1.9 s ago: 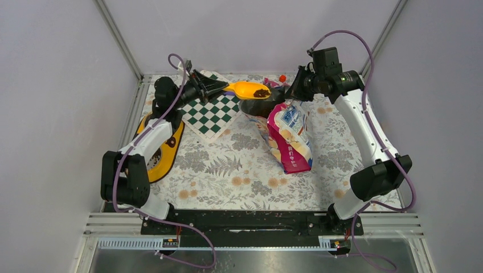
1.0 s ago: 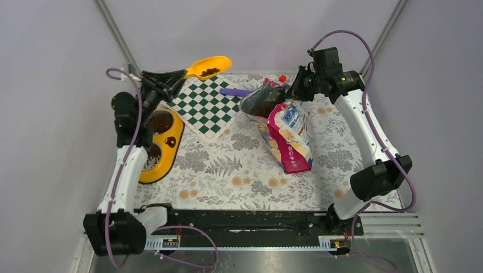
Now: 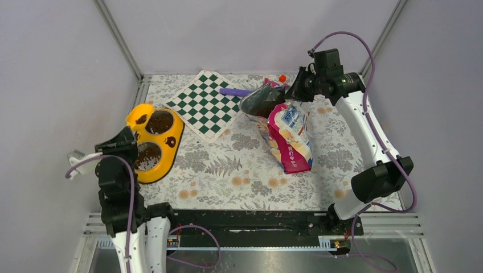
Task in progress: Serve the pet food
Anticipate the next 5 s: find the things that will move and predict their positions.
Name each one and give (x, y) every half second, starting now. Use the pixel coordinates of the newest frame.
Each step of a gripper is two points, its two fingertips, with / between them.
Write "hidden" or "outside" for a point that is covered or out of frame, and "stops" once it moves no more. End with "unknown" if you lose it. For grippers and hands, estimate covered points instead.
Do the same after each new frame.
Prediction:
orange plastic scoop: (138, 119) (124, 145) (124, 154) hidden hidden (182, 161) (180, 175) (171, 183) (171, 183) (174, 179) (199, 181)
robot's left gripper: (127, 131)/(127, 127) (115, 156)/(116, 151) (118, 162)/(119, 157) (125, 169)/(127, 164) (138, 152)/(141, 148) (174, 155)/(177, 152) (173, 176)/(178, 169) (154, 194)/(165, 174) (160, 186)/(173, 167) (161, 179)/(177, 161) (167, 165)/(183, 152)

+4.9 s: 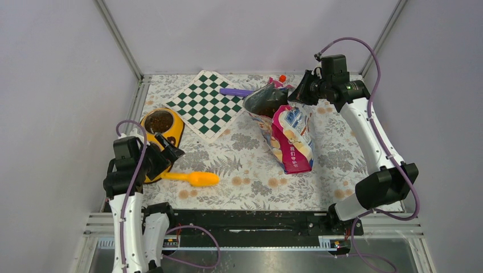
orange plastic scoop: (195, 178) (213, 193) stops
colourful cat food bag: (284, 127) (284, 127) (284, 127) (281, 131) (280, 136) (279, 137) (277, 137) (275, 131) (267, 125) stops
robot's left gripper: (167, 166)/(183, 152) (169, 161)/(182, 149) (197, 132)/(211, 126) (238, 88)/(254, 90) (258, 96)/(263, 98) (258, 94)/(258, 94) (254, 94)/(254, 94) (248, 92)/(248, 92) (230, 89)/(230, 89) (211, 91)/(223, 88) (220, 86)/(232, 98)
robot's right gripper: (289, 99)/(289, 99) (288, 99)/(288, 99) (288, 99)/(288, 99) (286, 104)/(286, 104) (285, 109)/(286, 109) (280, 122)/(297, 112) (276, 145)/(288, 132) (289, 128)/(289, 128) (298, 114)/(298, 114) (294, 119)/(296, 116) (281, 125)/(294, 111)

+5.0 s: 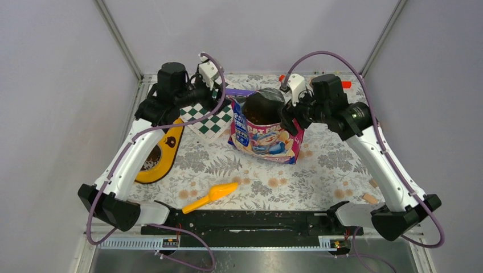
robot's left gripper: (220, 87)/(232, 100) (234, 89)/(237, 109) (240, 94)/(240, 109) (236, 99)/(236, 99) (227, 101)/(227, 101) (227, 108)/(227, 108) (226, 111)/(226, 111) (224, 107)/(224, 107) (223, 115)/(224, 117) (214, 88)/(226, 108) (221, 89)/(232, 109)
robot's right gripper: (281, 126)/(293, 111) (283, 129)/(290, 116) (284, 127)/(289, 117) (291, 116)/(291, 116) (298, 105)/(298, 105) (299, 110)/(299, 110) (299, 107)/(299, 107) (301, 103)/(301, 103) (303, 113)/(304, 111) (304, 112)/(323, 93) (275, 111)/(289, 95)

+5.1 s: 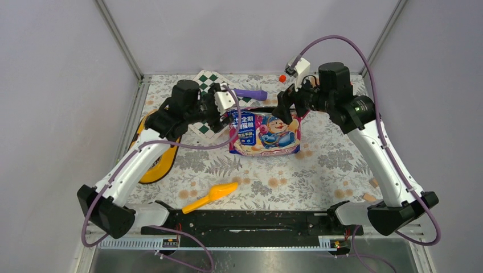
robot's left gripper: (226, 101)/(234, 119) (232, 109)/(234, 116) (234, 111)/(234, 112) (238, 109)/(238, 109) (241, 107)/(242, 111) (243, 110)/(244, 113) (243, 112)/(243, 112) stops
robot's right gripper: (272, 113)/(286, 98) (275, 111)/(290, 96) (277, 110)/(293, 95) (279, 113)/(294, 98) (286, 120)/(296, 102) (289, 116)/(293, 105) (290, 111)/(290, 111) (278, 114)/(280, 109) (274, 113)/(275, 110) (264, 113)/(264, 113) (256, 111)/(256, 111)

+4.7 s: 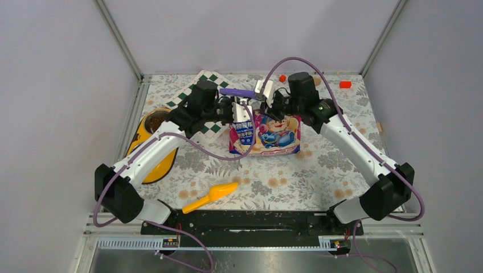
robot's left gripper: (247, 112)/(247, 112) (247, 110)/(247, 112) (240, 112)/(240, 113) (239, 114)/(239, 114) (239, 113)/(239, 113) (239, 113)/(239, 113) (238, 113)/(238, 113) (236, 111)/(236, 114) (244, 113)/(244, 116) stops
robot's right gripper: (259, 112)/(260, 109) (257, 112)/(257, 110) (273, 114)/(274, 111) (279, 112)/(279, 111) (285, 112)/(285, 111) (293, 111)/(293, 109) (301, 110)/(302, 107) (300, 112)/(304, 105) (263, 116)/(267, 106) (261, 112)/(261, 112) (259, 110)/(259, 110)

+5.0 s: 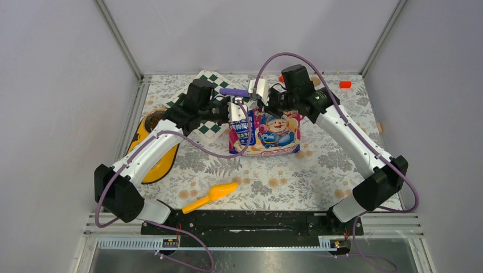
robot's left gripper: (243, 113)/(243, 113) (243, 113)/(243, 113) (243, 113)/(243, 113) (243, 113)/(243, 113) (243, 113)/(243, 114) (243, 113)/(243, 114) (255, 113)/(255, 117) (277, 111)/(277, 115) (288, 107)/(289, 108) (286, 106)/(286, 107) (278, 106)/(278, 106)
robot's right gripper: (259, 110)/(259, 110) (264, 111)/(264, 110) (266, 111)/(266, 108) (269, 110)/(270, 108) (276, 109)/(276, 107) (287, 107)/(287, 107) (297, 108)/(298, 106) stops

